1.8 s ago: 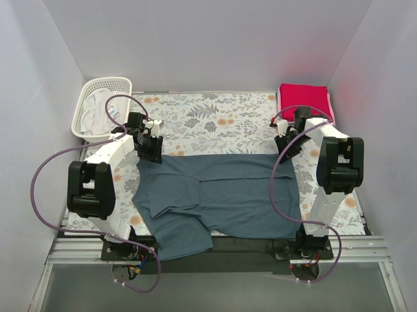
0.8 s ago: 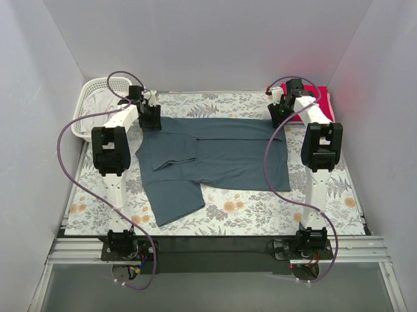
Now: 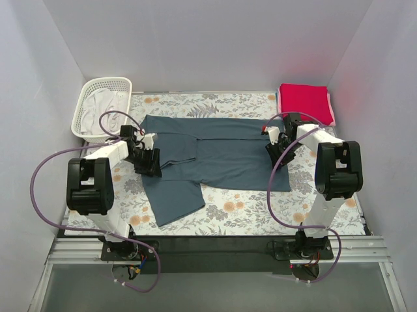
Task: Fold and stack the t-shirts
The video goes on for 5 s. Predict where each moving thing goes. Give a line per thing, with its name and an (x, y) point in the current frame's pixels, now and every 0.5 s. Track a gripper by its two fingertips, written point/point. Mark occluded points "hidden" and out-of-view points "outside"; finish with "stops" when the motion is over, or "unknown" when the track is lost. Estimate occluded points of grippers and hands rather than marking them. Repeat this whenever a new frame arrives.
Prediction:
slate blue t-shirt: (208, 159) (208, 159) (208, 159) (208, 159) (208, 159) (208, 159) (208, 159) (206, 163) (205, 161) (206, 154) (207, 149)
robot's left gripper: (153, 175)/(161, 175) (148, 177)/(158, 178) (153, 189)/(160, 198) (151, 191)/(158, 200) (149, 188)/(154, 195) (151, 190)/(156, 196) (153, 193)/(154, 195) (149, 202)/(149, 203) (146, 179)/(147, 180) (149, 154)/(150, 155) (149, 147)/(150, 148)
robot's right gripper: (274, 170)/(278, 168) (277, 169)/(284, 164) (279, 185)/(283, 178) (285, 194)/(289, 187) (289, 189)/(289, 188) (289, 188)/(289, 188) (289, 187)/(289, 187) (291, 184)/(291, 184) (292, 168)/(292, 168) (286, 147)/(286, 147) (284, 141)/(284, 141)

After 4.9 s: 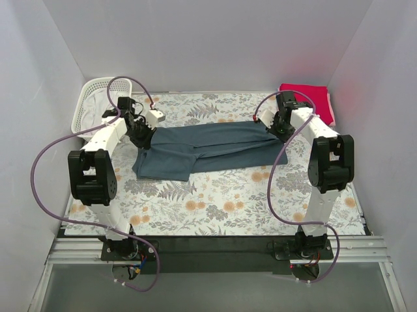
slate blue t-shirt: (207, 150) (207, 149) (207, 148) (207, 148) (208, 148) (209, 151) (211, 158) stops
robot's left gripper: (149, 147)/(150, 148) (150, 145)/(151, 145) (151, 146)/(152, 147) (128, 152)/(135, 153) (137, 168)/(145, 169) (142, 177)/(143, 177) (139, 185)/(144, 185) (142, 177)/(148, 176) (143, 181)/(149, 178) (144, 184)/(150, 181) (143, 185)/(150, 183)
robot's right gripper: (284, 141)/(284, 141) (282, 140)/(282, 140) (282, 143)/(283, 141) (290, 148)/(296, 143) (281, 160)/(287, 158) (284, 165)/(284, 165) (290, 172)/(297, 170) (234, 166)/(239, 162) (191, 193)/(198, 189) (187, 195)/(196, 193) (187, 194)/(191, 193)

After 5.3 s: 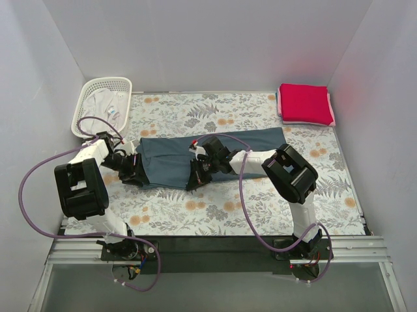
robot's left gripper: (143, 185)/(149, 183) (144, 185)/(150, 183) (144, 186)/(151, 184) (145, 185)/(150, 183) (146, 184)/(149, 183) (147, 180)/(148, 180) (148, 180)/(149, 180) (147, 169)/(148, 168) (150, 145)/(151, 145) (154, 138)/(155, 137) (157, 140)/(158, 139)
robot's right gripper: (187, 189)/(187, 189) (187, 185)/(187, 185) (183, 185)/(191, 186) (185, 186)/(188, 186) (187, 186)/(187, 186) (183, 186)/(191, 187) (186, 188)/(190, 188) (187, 183)/(187, 183) (190, 164)/(190, 164) (192, 160)/(192, 160) (193, 157)/(193, 157)

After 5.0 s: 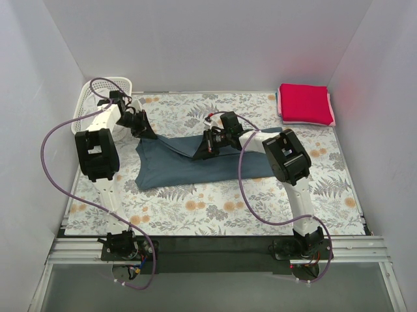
slate blue t-shirt: (211, 159) (211, 159) (211, 159) (211, 159) (212, 158) (216, 158) (211, 164) (208, 170) (204, 178) (206, 175) (206, 174)
robot's left gripper: (156, 138)/(157, 138) (157, 153)/(158, 152) (153, 161)/(154, 160) (149, 165)/(156, 161) (164, 160)/(168, 160) (166, 163)/(169, 163) (168, 121)/(175, 122) (174, 131)/(176, 131) (186, 138)/(187, 138) (184, 138)/(188, 137) (187, 157)/(188, 157)
robot's right gripper: (193, 157)/(193, 157) (194, 155)/(194, 155) (197, 156)/(197, 156) (196, 157)/(201, 161) (230, 138)/(232, 137) (262, 158)/(262, 158) (233, 196)/(234, 196) (237, 181)/(237, 181) (222, 212)/(222, 212) (220, 138)/(221, 137) (217, 147)/(217, 147)

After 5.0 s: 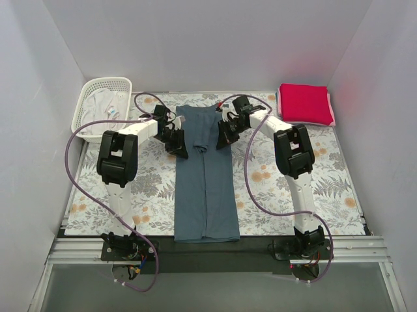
slate blue t-shirt: (206, 175) (207, 162) (206, 156) (205, 153) (205, 153) (205, 153) (205, 153) (205, 153) (204, 153) (203, 153) (203, 141)
robot's left gripper: (187, 157)/(188, 157) (188, 145)/(189, 145) (187, 136)/(190, 134) (152, 102)/(166, 104) (167, 158)/(175, 179) (180, 202)/(180, 217) (181, 200)/(181, 214) (180, 205)/(179, 216) (182, 207)/(181, 209) (181, 205)/(181, 207) (179, 162)/(180, 164)
robot's right gripper: (217, 148)/(217, 148) (220, 134)/(220, 134) (217, 125)/(222, 124) (224, 104)/(236, 86) (232, 201)/(230, 179) (233, 216)/(228, 200) (232, 212)/(230, 205) (227, 208)/(227, 208) (227, 209)/(227, 209) (230, 204)/(230, 204) (225, 163)/(225, 163)

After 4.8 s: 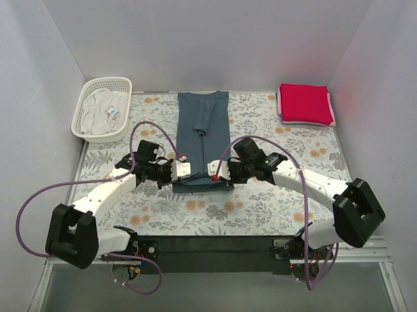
slate blue t-shirt: (203, 144) (203, 137) (203, 133) (203, 132) (203, 132) (203, 132) (203, 133) (202, 146) (201, 168) (198, 166) (199, 179)
robot's left gripper: (180, 181)/(180, 183) (180, 147)/(180, 148) (182, 135)/(182, 137) (172, 128)/(176, 137) (178, 162)/(180, 171) (180, 165)/(182, 174) (182, 167)/(182, 168) (180, 173)/(180, 174) (178, 194)/(178, 196) (176, 158)/(177, 160) (178, 177)/(179, 178)
robot's right gripper: (227, 178)/(227, 178) (224, 145)/(224, 145) (223, 136)/(223, 136) (227, 133)/(230, 117) (224, 170)/(224, 163) (227, 174)/(226, 168) (226, 168)/(226, 168) (229, 173)/(229, 173) (231, 191)/(231, 191) (221, 158)/(221, 158) (224, 174)/(224, 174)

